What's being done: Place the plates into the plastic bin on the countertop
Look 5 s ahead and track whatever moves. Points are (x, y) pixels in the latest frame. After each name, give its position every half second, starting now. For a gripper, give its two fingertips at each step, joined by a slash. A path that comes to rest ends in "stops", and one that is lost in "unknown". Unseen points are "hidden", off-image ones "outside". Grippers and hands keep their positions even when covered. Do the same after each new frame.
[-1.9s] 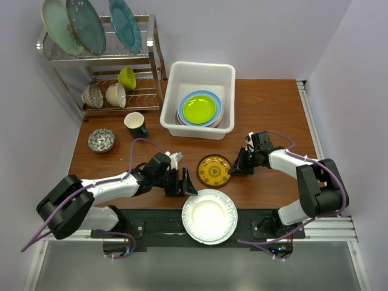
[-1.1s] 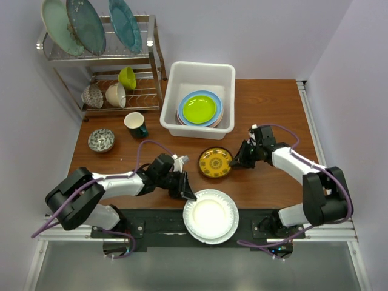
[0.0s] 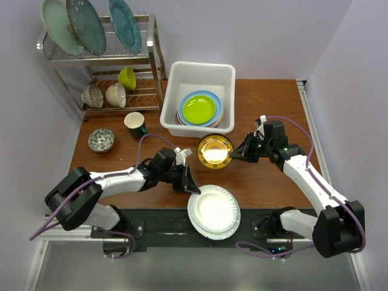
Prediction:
yellow patterned plate: (215, 151) (215, 150) (215, 147) (213, 140) (210, 129) (206, 116) (203, 109) (201, 105) (201, 108) (197, 111) (196, 112)
small white plate: (214, 210) (208, 196) (199, 185) (194, 183) stops
large white plate: (214, 213) (209, 200) (200, 189) (195, 187) stops
robot's left gripper: (199, 191)/(199, 191) (192, 176)/(192, 176) (180, 169)/(180, 169) (165, 174)/(177, 172) (160, 169)/(177, 167) (160, 167)/(176, 165) (161, 168)/(177, 166) (161, 171)/(177, 169) stops
robot's right gripper: (231, 156)/(231, 156) (231, 156)/(231, 156) (231, 152)/(231, 152) (229, 146)/(229, 146) (226, 136)/(226, 136) (221, 122)/(221, 122) (217, 115)/(217, 115) (215, 110)/(215, 110) (215, 111)/(216, 112) (211, 103)/(220, 110) (219, 107)/(228, 113)

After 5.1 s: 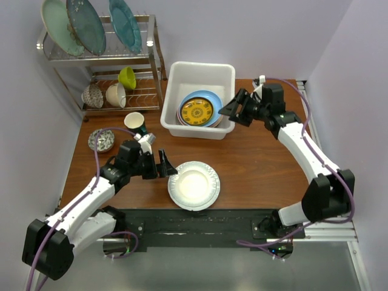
robot's left gripper: (162, 173)/(176, 171) (167, 180)/(182, 178) stops
robot's right gripper: (220, 112)/(229, 118) (225, 158)/(234, 163) (215, 176)/(220, 178) (215, 184)/(221, 186) (215, 184)/(220, 187) (215, 187)/(221, 189) (214, 186)/(220, 189) (215, 187)/(221, 189) (217, 180)/(222, 181) (217, 182)/(221, 184) (215, 183)/(218, 184)

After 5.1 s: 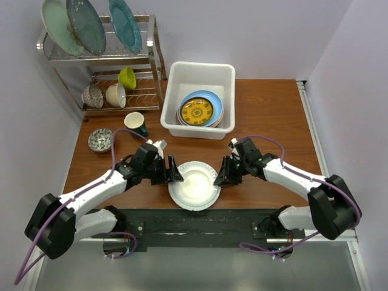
robot's left gripper: (169, 181)/(183, 179) (169, 180)/(182, 178) (171, 182)/(183, 180) (170, 184)/(182, 182) (166, 180)/(176, 178) (167, 179)/(175, 178) (169, 179)/(175, 178) (170, 179)/(174, 178) (172, 177)/(175, 177) (175, 178)/(175, 178) (176, 174)/(176, 174)
robot's right gripper: (215, 183)/(218, 184) (213, 184)/(216, 185) (212, 185)/(215, 186) (209, 185)/(212, 186) (206, 187)/(209, 187) (206, 187)/(209, 188) (205, 187)/(209, 188) (205, 187)/(209, 188) stops

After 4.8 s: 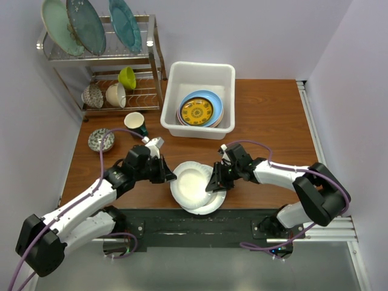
small white plate: (192, 185) (185, 177) (175, 169) (166, 166) (157, 167) (158, 169) (162, 168) (164, 165) (170, 166) (174, 169) (176, 170)
large white plate: (201, 190) (200, 190) (200, 190) (200, 190) (200, 190) (199, 189) (198, 188) (199, 180) (196, 170) (194, 152) (192, 129)
robot's left gripper: (176, 177)/(176, 177) (171, 171)/(171, 171) (160, 162)/(160, 162) (150, 161)/(150, 161) (142, 161)/(142, 161) (141, 168)/(141, 168) (147, 166)/(147, 166) (149, 164)/(149, 164) (155, 169)/(155, 169) (159, 170)/(159, 170) (155, 182)/(163, 177)
robot's right gripper: (206, 190)/(210, 191) (201, 184)/(211, 185) (207, 177)/(219, 178) (214, 181)/(227, 182) (212, 188)/(224, 190) (213, 189)/(218, 190) (215, 188)/(218, 189) (216, 178)/(218, 178) (214, 167)/(214, 167) (216, 147)/(216, 147) (210, 126)/(210, 126)

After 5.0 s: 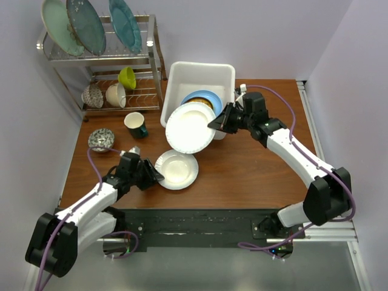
large white plate: (191, 128) (202, 112) (202, 104) (199, 104) (197, 106) stops
robot's left gripper: (155, 182)/(163, 177) (149, 183)/(164, 175) (152, 179)/(167, 172) (153, 179)/(168, 173) (153, 179)/(168, 173) (152, 180)/(168, 174) (151, 180)/(166, 173) (150, 180)/(165, 173) (148, 178)/(164, 171) (137, 165)/(156, 159) (130, 167)/(150, 161)
robot's right gripper: (210, 125)/(210, 125) (220, 112)/(220, 112) (219, 104)/(219, 104) (215, 105)/(215, 105) (215, 108)/(216, 109) (218, 109)/(222, 113) (219, 101)/(225, 107) (216, 132)/(221, 137) (207, 167)/(215, 171) (203, 175)/(211, 178) (196, 170)/(203, 175)

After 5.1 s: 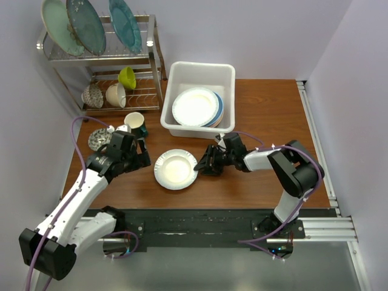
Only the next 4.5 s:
small white plate: (176, 169) (176, 169) (177, 171) (185, 180) (188, 182) (186, 180) (184, 172) (189, 169) (192, 165) (195, 161)
large white plate: (195, 107) (195, 107) (196, 109) (197, 114) (199, 116) (198, 115) stops
white plastic bin: (198, 100) (198, 100) (199, 101) (202, 108) (204, 109) (203, 107) (201, 104) stops
blue plate: (201, 109) (201, 109) (201, 110) (204, 116) (205, 118) (205, 116) (204, 112) stops
pink plate: (200, 112) (200, 112) (201, 113) (204, 119) (205, 120) (204, 119) (203, 115) stops
robot's right gripper: (195, 169)/(201, 173) (192, 168)/(193, 169) (193, 170)/(193, 170) (202, 179)/(202, 179) (204, 181)/(204, 181) (203, 177)/(203, 177) (200, 171)/(200, 171) (209, 180)/(209, 180) (215, 174)/(215, 174) (211, 159)/(211, 159)

